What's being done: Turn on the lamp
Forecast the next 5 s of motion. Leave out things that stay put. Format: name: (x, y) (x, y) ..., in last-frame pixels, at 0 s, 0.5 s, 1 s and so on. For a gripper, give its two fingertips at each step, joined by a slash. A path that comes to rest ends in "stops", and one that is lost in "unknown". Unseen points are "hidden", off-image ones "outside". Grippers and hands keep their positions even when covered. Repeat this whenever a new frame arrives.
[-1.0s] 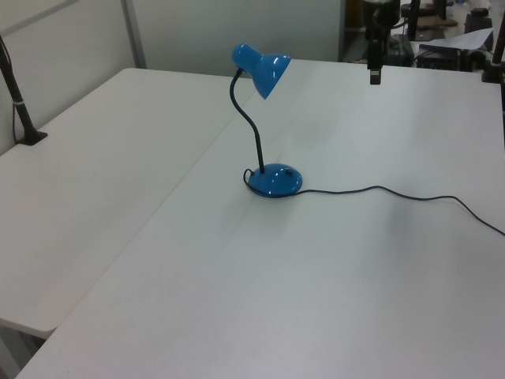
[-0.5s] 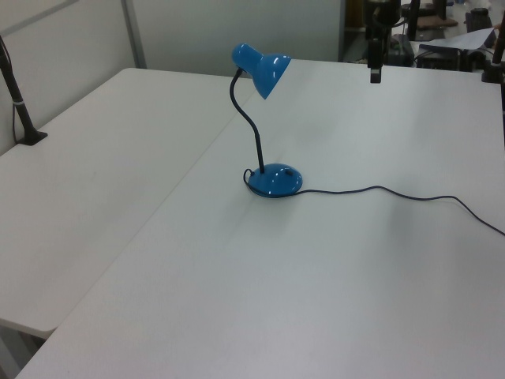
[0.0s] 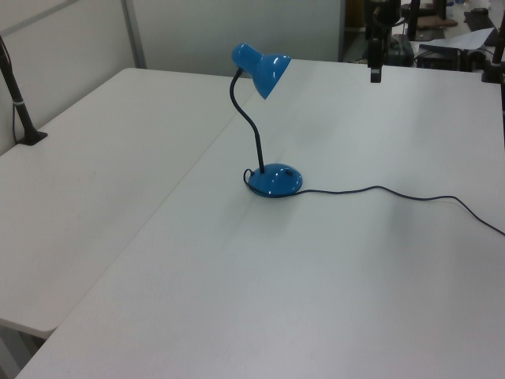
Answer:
gripper: (382, 65)/(376, 82) (375, 83)/(374, 84) (337, 130)/(336, 130) (308, 163)/(308, 163) (290, 167)/(290, 168) (286, 169)/(286, 169) (285, 169)/(285, 170) (282, 168)/(282, 168) (336, 145)/(336, 146) (371, 94)/(369, 99) (378, 64)/(370, 80)

